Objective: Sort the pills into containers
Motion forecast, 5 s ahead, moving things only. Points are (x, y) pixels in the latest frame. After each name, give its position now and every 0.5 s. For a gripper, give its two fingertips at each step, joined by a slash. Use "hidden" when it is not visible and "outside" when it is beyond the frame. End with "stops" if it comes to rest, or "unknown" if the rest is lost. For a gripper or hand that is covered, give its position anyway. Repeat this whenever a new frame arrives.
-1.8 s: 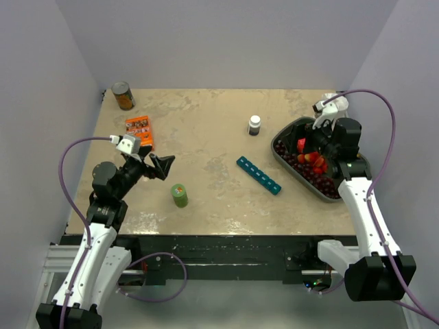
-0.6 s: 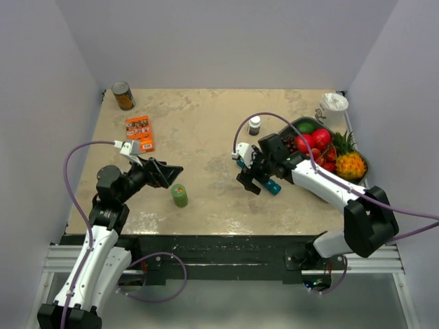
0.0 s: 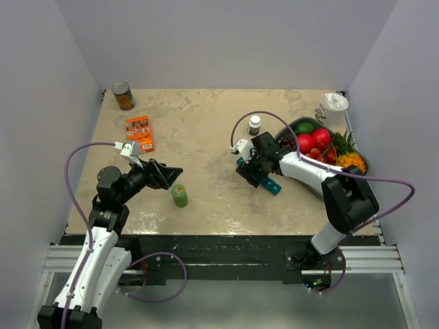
teal weekly pill organizer: (259, 175) (259, 175) (259, 175) (252, 185) (247, 193) (247, 197) (247, 200) stops
robot's left gripper: (166, 165)/(181, 169) (166, 167)/(182, 171) (166, 167)/(182, 171) (168, 168)/(183, 173) (174, 168)/(186, 176) (179, 170)/(190, 179) (181, 173)/(192, 182) (183, 176)/(194, 184) stops
robot's right gripper: (250, 182)/(260, 167) (250, 178)/(259, 166) (247, 176)/(255, 165) (248, 175)/(254, 168) (237, 196)/(238, 189) (236, 201)/(236, 193) (238, 207)/(238, 189) (247, 204)/(247, 183) (247, 205)/(246, 186) (245, 208)/(243, 193) (245, 207)/(244, 198)

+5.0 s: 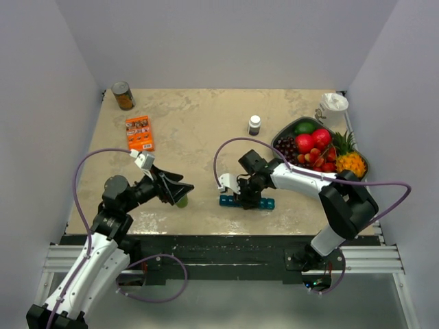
teal weekly pill organizer: (247, 202) (247, 193) (247, 190) (250, 191) (247, 190) (246, 190) (243, 190) (237, 191) (237, 194) (235, 192) (234, 191)
robot's left gripper: (183, 177)/(193, 185) (195, 181)/(202, 186) (216, 183)/(224, 183) (221, 186)/(229, 185) (219, 185)/(229, 184) (224, 187)/(229, 186) (222, 189)/(225, 189) (218, 189)/(220, 189) (218, 191)/(220, 191) (217, 190)/(220, 190) (216, 188)/(219, 188)
robot's right gripper: (245, 207)/(244, 198) (245, 196)/(244, 186) (245, 195)/(244, 185) (246, 196)/(246, 186) (245, 196)/(244, 185) (243, 196)/(242, 185) (242, 197)/(241, 187) (244, 190)/(244, 177) (245, 178)/(248, 168) (243, 181)/(247, 168) (245, 188)/(245, 185)

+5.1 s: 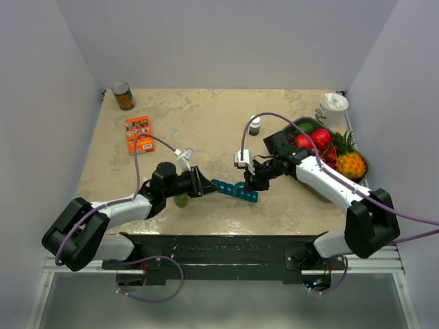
teal weekly pill organizer: (234, 191) (236, 195) (238, 186) (235, 178) (230, 174) (228, 175) (228, 175) (228, 175) hidden hidden (228, 175)
robot's left gripper: (216, 188)/(219, 188) (217, 192)/(220, 192) (219, 183)/(222, 183) (214, 175)/(217, 175) (208, 175)/(214, 173) (198, 176)/(207, 174) (182, 153)/(196, 153) (164, 169)/(181, 169) (135, 181)/(157, 171) (115, 193)/(133, 175) (117, 192)/(134, 175)
robot's right gripper: (244, 190)/(244, 188) (241, 179)/(242, 176) (244, 180)/(247, 168) (245, 180)/(249, 163) (245, 181)/(249, 163) (246, 181)/(250, 164) (246, 184)/(249, 166) (245, 191)/(245, 166) (196, 205)/(192, 179) (176, 205)/(182, 182) (175, 197)/(178, 187)

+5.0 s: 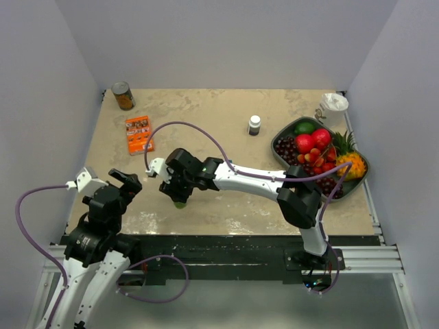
green pill bottle: (179, 196) (207, 179) (230, 180) (238, 183) (238, 184) (237, 184) (236, 184) (234, 191) (231, 204) (223, 207) (219, 199)
robot's left gripper: (117, 191)/(134, 175) (158, 172)/(175, 175) (204, 180)/(216, 196) (214, 192)/(226, 212) (218, 194)/(230, 216) (223, 184)/(236, 206) (230, 180)/(242, 198) (234, 185)/(241, 197) (231, 204)/(236, 218) (219, 206)/(226, 217) (215, 199)/(223, 209)
robot's right gripper: (175, 197)/(178, 187) (202, 186)/(203, 173) (235, 178)/(236, 166) (242, 184)/(243, 172) (241, 184)/(242, 172) (239, 186)/(240, 174) (239, 187)/(238, 176) (240, 190)/(239, 179) (239, 209)/(233, 196) (234, 201)/(229, 177) (220, 190)/(225, 174)

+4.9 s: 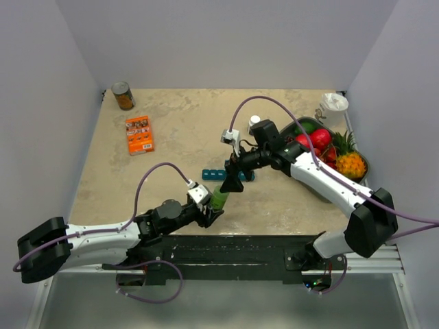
green pill bottle: (219, 199) (218, 197) (219, 204) (221, 210) (218, 209) (221, 201) (225, 196) (226, 193) (227, 201) (225, 209) (222, 203)
robot's left gripper: (215, 199)/(223, 209) (214, 198)/(223, 208) (216, 203)/(223, 215) (220, 209)/(225, 222) (217, 208)/(223, 220) (216, 201)/(223, 212) (220, 190)/(227, 202) (219, 188)/(227, 200) (223, 195)/(229, 208) (223, 206)/(228, 219) (218, 202)/(224, 214)
robot's right gripper: (220, 190)/(226, 174) (217, 193)/(221, 182) (223, 202)/(220, 191) (229, 211)/(221, 197) (239, 198)/(232, 172) (229, 188)/(233, 170) (225, 184)/(234, 172) (225, 188)/(231, 180) (232, 199)/(229, 188) (234, 213)/(224, 195) (223, 194)/(229, 174)

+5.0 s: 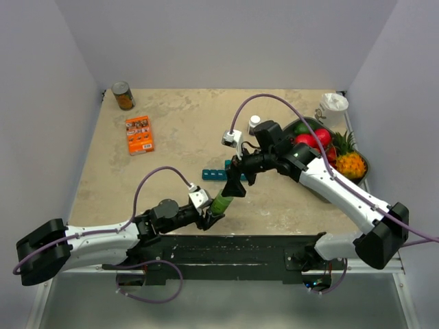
robot's left gripper: (218, 201)/(224, 213) (217, 199)/(224, 210) (215, 198)/(223, 209) (216, 201)/(223, 213) (220, 209)/(224, 222) (215, 205)/(221, 216) (214, 199)/(221, 210) (215, 195)/(222, 206) stops
robot's right gripper: (222, 193)/(230, 175) (218, 196)/(229, 182) (219, 195)/(224, 188) (220, 202)/(218, 190) (227, 210)/(218, 198) (227, 179)/(224, 156) (216, 192)/(223, 173) (215, 191)/(221, 180) (215, 194)/(216, 190) (218, 190)/(221, 173) (218, 194)/(221, 182)

